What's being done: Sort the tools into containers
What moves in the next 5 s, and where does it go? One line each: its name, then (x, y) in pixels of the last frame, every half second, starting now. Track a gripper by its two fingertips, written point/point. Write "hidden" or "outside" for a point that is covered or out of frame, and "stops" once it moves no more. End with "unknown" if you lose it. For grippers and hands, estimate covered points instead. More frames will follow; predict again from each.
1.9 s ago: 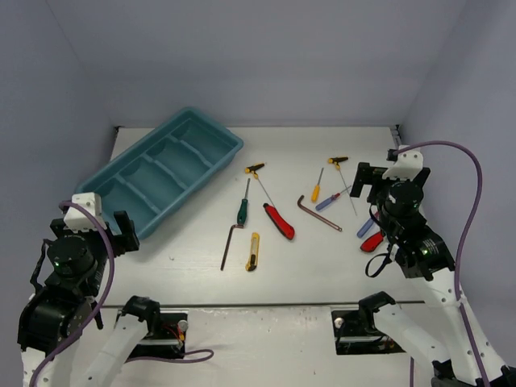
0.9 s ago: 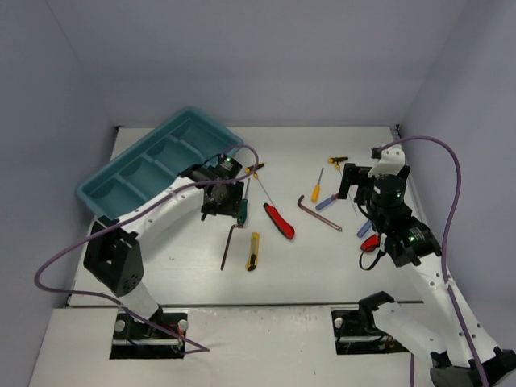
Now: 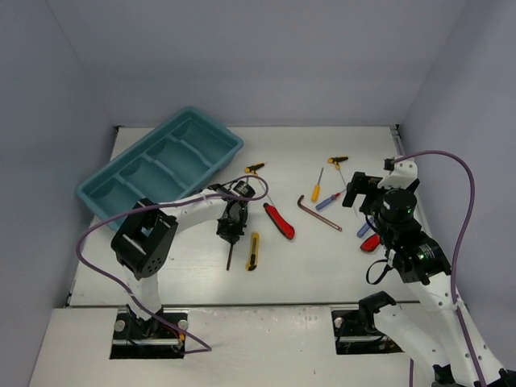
dark hex key: (233, 244) (233, 218) (209, 136) (211, 132) (206, 147) stops
large copper hex key: (318, 214) (318, 214) (318, 214) (318, 214) (318, 214) (318, 214) (318, 214) (318, 215) (315, 217) (303, 228) (304, 211)
robot's left gripper: (235, 243)/(235, 243) (234, 214)/(234, 214) (218, 121)/(218, 121) (215, 126)/(215, 126) (203, 139)/(211, 131) (203, 127)/(218, 116) (206, 178)/(228, 177) (175, 201)/(198, 200) (186, 205)/(208, 205) (200, 206)/(221, 205) (245, 195)/(263, 194)
robot's right gripper: (349, 184)/(382, 187) (352, 185)/(385, 189) (352, 184)/(384, 190) (352, 188)/(384, 194) (355, 196)/(387, 201) (346, 193)/(379, 196) (318, 208)/(343, 203) (313, 219)/(332, 215) (310, 217)/(316, 216) (299, 227)/(300, 227) (302, 207)/(303, 207)

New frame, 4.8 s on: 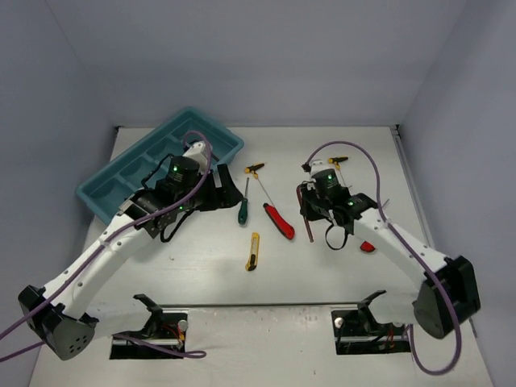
large copper hex key: (305, 211) (303, 210) (301, 208) (289, 196) (249, 159) (208, 134) (205, 146) stops
robot's left gripper: (225, 198)/(244, 196) (273, 189)/(290, 189) (292, 192)/(304, 192) (298, 187)/(298, 187) (228, 122)/(229, 122) (203, 122)/(203, 121) (193, 126)/(207, 116) (234, 148)/(257, 149) (231, 199)/(250, 204) (237, 209)/(251, 212) (241, 201)/(246, 202)
robot's right gripper: (302, 212)/(303, 211) (300, 209)/(300, 209) (298, 210)/(299, 209) (289, 209)/(304, 205) (295, 204)/(317, 198) (294, 215)/(316, 211) (294, 216)/(316, 212) (302, 208)/(327, 205) (305, 211)/(330, 208) (310, 215)/(336, 211) (312, 214)/(337, 210)

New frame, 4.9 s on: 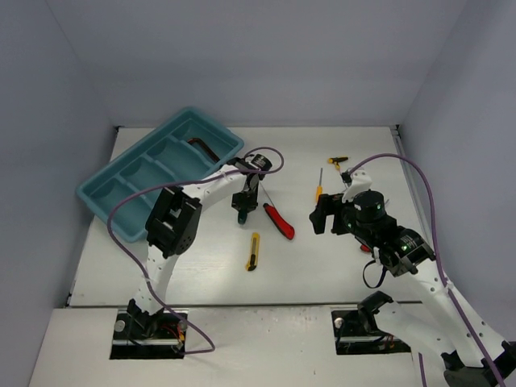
green screwdriver: (244, 205) (210, 183) (177, 160) hidden hidden hidden hidden hidden hidden (183, 168) (183, 168)
orange screwdriver: (319, 187) (319, 187) (319, 187) (319, 187) (319, 187) (318, 187) (316, 188) (301, 168) (301, 176) stops
robot's left gripper: (243, 209)/(247, 210) (191, 144)/(196, 142) (178, 164)/(183, 161) (178, 162)/(196, 152) (196, 192)/(221, 191) (182, 215)/(207, 214) (190, 210)/(214, 210) (218, 185)/(240, 185) (259, 159)/(278, 161) (289, 168)/(306, 168) (304, 164)/(304, 164)
robot's right gripper: (312, 215)/(337, 211) (313, 210)/(339, 206) (315, 208)/(342, 205) (320, 206)/(346, 206) (321, 180)/(341, 183) (312, 189)/(326, 192) (315, 191)/(317, 192) (301, 171)/(303, 171) (300, 183)/(302, 182) stops

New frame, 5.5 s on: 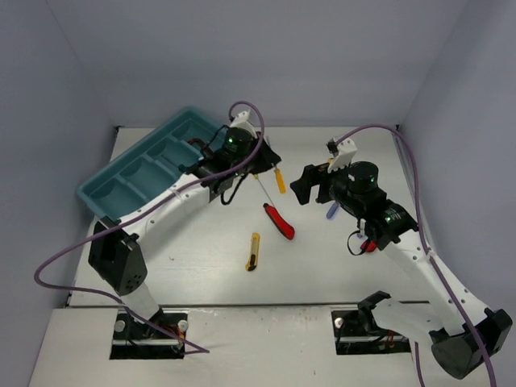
orange screwdriver: (277, 170) (196, 142) (182, 160) (179, 171) (179, 171) (179, 171) (179, 171) (179, 171) hidden hidden (179, 171)
large blue screwdriver: (372, 221) (372, 221) (372, 221) (372, 221) (372, 221) (372, 221) (372, 221) (371, 215) (343, 187) (322, 177) (300, 174)
robot's left gripper: (279, 158)/(279, 158) (193, 130)/(193, 130) (176, 153)/(180, 150) (165, 144)/(182, 134) (193, 169)/(214, 168) (185, 199)/(207, 200) (185, 203)/(207, 203) (193, 198)/(214, 199) (242, 177)/(260, 179) (294, 171)/(312, 174) (313, 171)/(323, 173)
robot's right gripper: (292, 184)/(315, 176) (312, 190)/(339, 186) (312, 196)/(339, 193) (328, 187)/(355, 192) (366, 192)/(387, 207) (362, 210)/(376, 224) (359, 219)/(368, 227) (364, 217)/(367, 220) (337, 186)/(341, 186) (317, 190)/(320, 188) (312, 192)/(315, 191)

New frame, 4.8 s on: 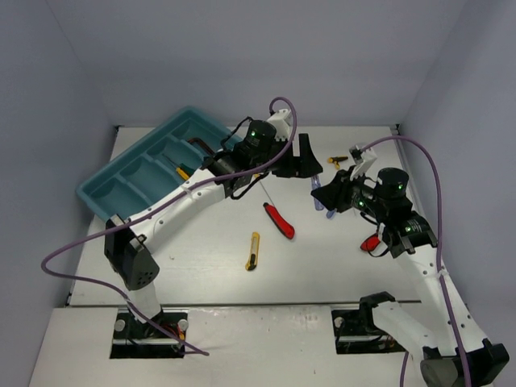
large blue screwdriver: (314, 180) (284, 167) (247, 158) (190, 160) hidden hidden hidden (176, 168) stops
small blue screwdriver: (337, 203) (337, 203) (337, 203) (337, 203) (337, 203) (337, 203) (327, 197) (309, 189) (298, 186) (294, 185) (288, 180)
yellow and black T-handle wrench: (342, 178) (342, 178) (342, 178) (342, 178) (342, 178) (342, 178) (338, 177) (332, 176) stops
robot's left gripper: (304, 168)/(322, 170) (318, 171)/(322, 172) (227, 140)/(231, 139) (173, 145)/(177, 142) (165, 153)/(180, 143) (202, 164)/(222, 162) (211, 197)/(231, 197) (241, 193)/(260, 194) (276, 183)/(294, 183) (292, 176)/(306, 175) (292, 176)/(295, 176)
robot's right gripper: (313, 192)/(316, 190) (311, 192)/(315, 190) (313, 184)/(336, 180) (323, 182)/(347, 184) (322, 191)/(346, 198) (321, 204)/(339, 212) (323, 207)/(325, 208) (306, 194)/(309, 194) (296, 196)/(299, 195) (292, 195)/(294, 194) (285, 195)/(300, 190)

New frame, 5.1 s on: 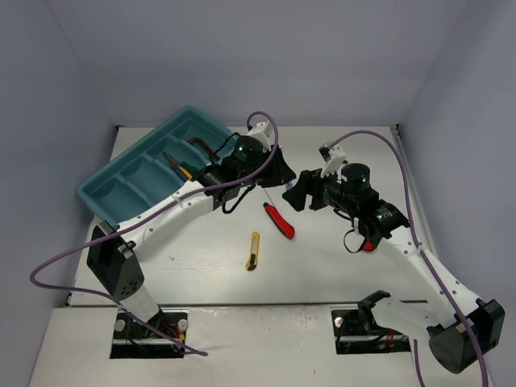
small blue screwdriver: (287, 179) (194, 148) (183, 165) hidden (181, 163) (181, 163) (181, 163) (181, 163) hidden (181, 163) (181, 163)
yellow utility knife: (253, 252) (253, 252) (253, 252) (253, 252) (253, 252) (259, 252) (213, 199) (157, 176) (161, 191) stops
robot's left gripper: (290, 175)/(293, 175) (193, 140)/(196, 138) (174, 156)/(189, 146) (221, 165)/(241, 163) (246, 245)/(265, 249) (259, 250)/(263, 251) (210, 189)/(214, 188) (159, 180)/(162, 178) (180, 174)/(196, 166) (269, 210)/(288, 206) (270, 222)/(288, 218)
robot's right gripper: (284, 195)/(301, 190) (294, 198)/(317, 193) (301, 206)/(325, 201) (307, 204)/(333, 202) (332, 191)/(360, 194) (335, 197)/(364, 200) (335, 198)/(363, 199) (332, 201)/(360, 202) (335, 202)/(363, 203) (342, 201)/(371, 203) (341, 202)/(370, 203)

